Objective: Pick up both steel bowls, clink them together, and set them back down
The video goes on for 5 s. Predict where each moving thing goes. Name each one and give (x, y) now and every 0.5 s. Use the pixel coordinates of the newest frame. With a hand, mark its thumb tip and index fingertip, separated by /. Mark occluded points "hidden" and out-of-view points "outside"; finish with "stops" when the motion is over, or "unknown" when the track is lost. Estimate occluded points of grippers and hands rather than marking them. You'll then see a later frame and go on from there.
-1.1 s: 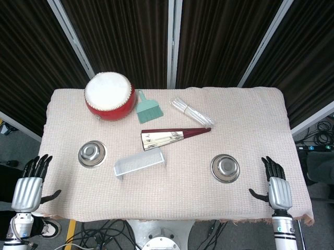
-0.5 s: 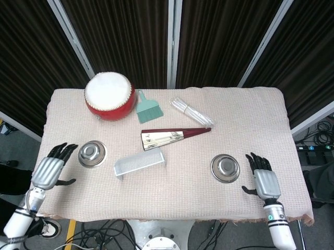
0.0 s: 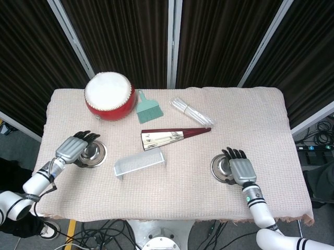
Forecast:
steel bowl: (92, 154) (93, 154) (93, 154) (93, 149) (84, 123) (106, 128) (134, 143) (146, 146) (136, 140) (107, 134) (87, 140)
steel bowl: (225, 168) (225, 167) (225, 167) (226, 163) (228, 146) (208, 140) (176, 144) (160, 145) (170, 143) (194, 147) (220, 162)
left robot hand: (87, 166)/(100, 135) (89, 165)/(101, 138) (90, 166)/(101, 143) (90, 161)/(98, 139) (87, 139)/(83, 111) (112, 146)/(104, 111) (139, 161)/(134, 124) (149, 163)/(145, 127) (140, 158)/(134, 122) (110, 150)/(104, 119) (86, 153)/(88, 128)
right robot hand: (225, 180)/(222, 149) (223, 180)/(219, 152) (221, 179)/(217, 152) (221, 174)/(219, 150) (221, 159)/(225, 133) (200, 155)/(207, 125) (172, 159)/(174, 128) (160, 159)/(157, 128) (170, 157)/(167, 126) (191, 161)/(191, 131) (212, 175)/(215, 149)

